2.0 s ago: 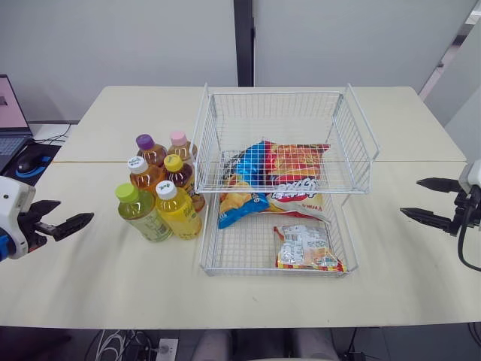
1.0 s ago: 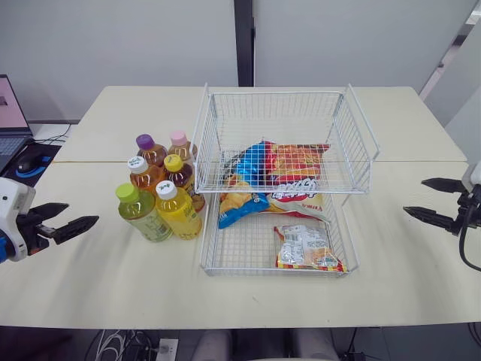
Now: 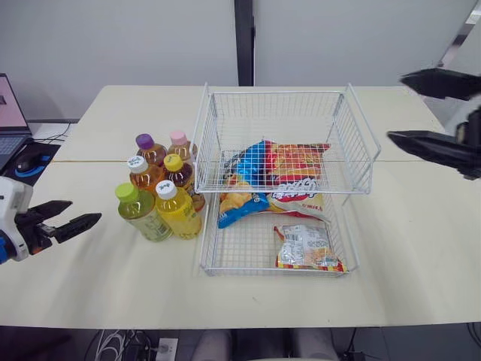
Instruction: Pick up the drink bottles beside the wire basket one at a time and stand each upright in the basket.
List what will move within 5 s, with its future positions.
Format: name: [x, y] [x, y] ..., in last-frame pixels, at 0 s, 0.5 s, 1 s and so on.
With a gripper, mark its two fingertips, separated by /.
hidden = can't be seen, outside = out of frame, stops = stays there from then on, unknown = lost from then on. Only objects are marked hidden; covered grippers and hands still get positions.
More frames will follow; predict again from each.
green tea bottle with green cap: [145, 214] [149, 212] [145, 214] [145, 214] [145, 214] [135, 207] [83, 171] [116, 75] [252, 36] [314, 89] [329, 88]
left gripper: [73, 202]/[102, 214] [71, 218]/[101, 232] [104, 171]/[135, 188] [113, 175]/[139, 189] [122, 180]/[143, 190] [119, 174]/[135, 182] [65, 127]/[84, 139] [86, 24]/[105, 26] [256, 0]/[269, 0] [328, 31]/[344, 53] [342, 30]/[360, 50]
right gripper: [399, 80]/[386, 134] [296, 141]/[310, 197] [289, 151]/[306, 208] [289, 151]/[306, 209] [289, 150]/[306, 209] [289, 146]/[307, 206] [294, 129]/[309, 188] [330, 94]/[330, 149] [355, 86]/[346, 137] [382, 85]/[365, 131] [387, 90]/[368, 136]

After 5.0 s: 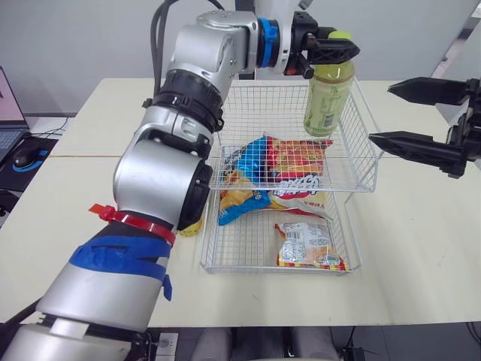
orange drink bottle with white cap: [150, 183] [148, 184] [145, 184] [147, 184] [153, 181] [151, 182] [150, 183] [150, 183] [139, 155] [114, 82] [179, 50]
left gripper: [342, 30]/[360, 50] [323, 0]/[344, 23] [209, 16]/[232, 28] [72, 98]/[109, 110] [72, 150]/[106, 159] [110, 148]/[143, 159] [128, 146]/[159, 159] [135, 150]/[158, 159] [124, 118]/[138, 123] [92, 34]/[106, 35] [175, 0]/[187, 0]
right gripper: [387, 90]/[368, 136] [387, 92]/[368, 140] [377, 93]/[360, 148] [321, 116]/[316, 171] [302, 126]/[301, 179] [299, 128]/[299, 180] [297, 127]/[298, 180] [300, 124]/[299, 177] [305, 120]/[303, 174] [307, 120]/[304, 172] [340, 101]/[329, 153]

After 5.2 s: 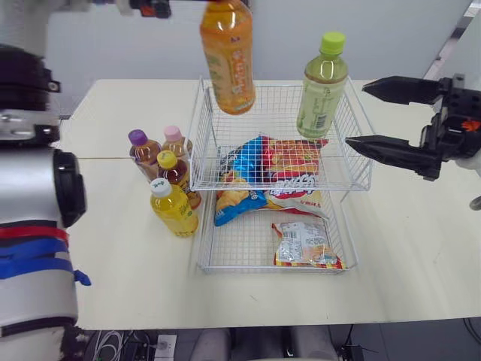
orange drink bottle with white cap: [228, 48] [274, 79] [277, 88] [281, 88] [283, 89] [285, 89] [285, 89] [283, 89] [281, 89] [281, 89] [285, 89]
iced tea bottle with purple cap: [150, 159] [153, 159] [156, 159] hidden hidden [159, 157] [159, 157] [157, 158] [156, 159] [155, 159] [126, 92]
left gripper: [239, 0]/[250, 0] [285, 18]/[297, 33] [288, 27]/[304, 44] [257, 39]/[281, 57] [166, 83]/[197, 98] [75, 128]/[112, 139] [76, 138]/[112, 149] [117, 126]/[151, 137] [135, 126]/[161, 134] [142, 130]/[159, 136] [109, 56]/[126, 58]
right gripper: [362, 89]/[345, 140] [378, 83]/[356, 132] [383, 83]/[359, 132] [370, 91]/[349, 138] [337, 102]/[322, 150] [305, 112]/[295, 161] [285, 122]/[278, 170] [280, 128]/[274, 177] [281, 130]/[275, 179] [283, 130]/[277, 181] [307, 112]/[298, 163]

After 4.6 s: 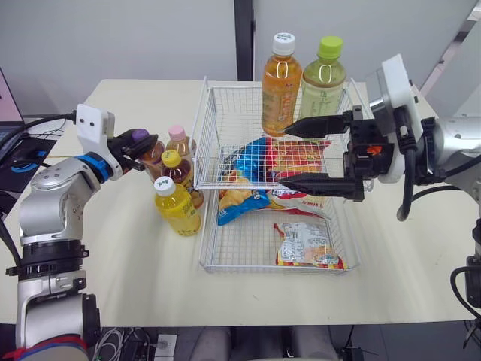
green tea bottle with green cap: [322, 92] [326, 93] [320, 91] [314, 90] [314, 92] [314, 94] [315, 94] [311, 94] [314, 96] stops
orange drink bottle with white cap: [281, 89] [286, 89] [280, 88] [274, 87] [274, 89] [274, 91] [274, 92] [271, 92] [274, 93] stops
iced tea bottle with purple cap: [155, 159] [119, 76] [168, 35] [222, 40] [232, 63] [237, 86] [237, 87] [234, 88] [238, 88] stops
left gripper: [143, 130]/[158, 135] [101, 37]/[118, 39] [161, 0]/[176, 0] [222, 0]/[237, 0] [233, 13]/[248, 20] [236, 28]/[254, 45] [218, 13]/[245, 29] [138, 37]/[166, 51] [106, 119]/[135, 142] [129, 163]/[160, 186] [156, 171]/[184, 189]
right gripper: [283, 131]/[278, 181] [313, 107]/[303, 159] [338, 101]/[324, 151] [345, 105]/[330, 153] [345, 106]/[329, 154] [346, 105]/[330, 153] [358, 92]/[339, 140] [365, 89]/[347, 142] [328, 128]/[329, 184] [302, 149]/[315, 208] [297, 150]/[314, 210]

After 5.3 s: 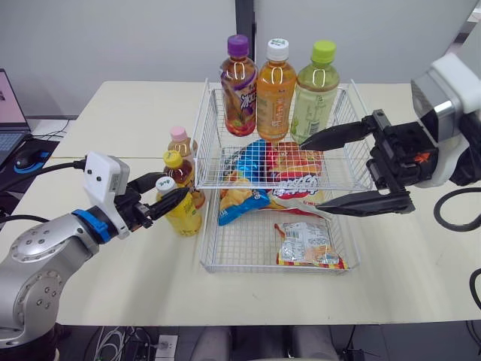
yellow drink bottle with white cap: [179, 208] [175, 211] [157, 127] [139, 43] [234, 89] [285, 108] [304, 113] [308, 116] [305, 116] [306, 116] [313, 116]
left gripper: [168, 174]/[189, 189] [164, 178]/[180, 188] [142, 89]/[159, 94] [120, 0]/[139, 0] [234, 13]/[252, 32] [292, 44]/[308, 66] [315, 53]/[331, 77] [328, 39]/[348, 72] [279, 9]/[302, 34] [171, 34]/[201, 43] [107, 118]/[141, 136]
right gripper: [298, 147]/[315, 207] [302, 143]/[316, 204] [322, 123]/[330, 182] [342, 103]/[344, 160] [349, 100]/[345, 156] [369, 97]/[359, 150] [375, 98]/[364, 150] [377, 97]/[365, 150] [375, 98]/[364, 152] [350, 107]/[342, 164] [294, 126]/[293, 183]

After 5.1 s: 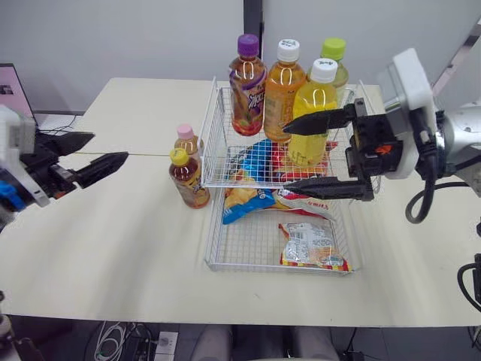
green tea bottle with green cap: [325, 95] [321, 94] [319, 93] [318, 93] stops
orange drink bottle with white cap: [283, 95] [281, 94] [279, 94] [278, 94] [276, 93] stops
iced tea bottle with purple cap: [248, 89] [244, 89] [242, 89] [241, 88] stops
iced tea bottle with yellow cap: [189, 180] [187, 180] [186, 180] [180, 180] [171, 178] [117, 105] [180, 54] [228, 85] [263, 115] [268, 115] [273, 116]
left gripper: [95, 135]/[129, 154] [150, 141]/[181, 157] [165, 143]/[195, 158] [166, 145]/[190, 157] [160, 146]/[177, 153] [94, 45]/[116, 59] [159, 0]/[179, 0] [222, 26]/[239, 35] [269, 58]/[286, 79] [261, 37]/[278, 65] [253, 17]/[270, 50]
right gripper: [283, 129]/[283, 187] [279, 131]/[281, 189] [281, 131]/[283, 189] [284, 130]/[286, 188] [286, 131]/[289, 187] [301, 116]/[304, 175] [317, 99]/[317, 158] [328, 97]/[325, 154] [341, 93]/[333, 149] [348, 93]/[339, 150] [354, 93]/[345, 151]

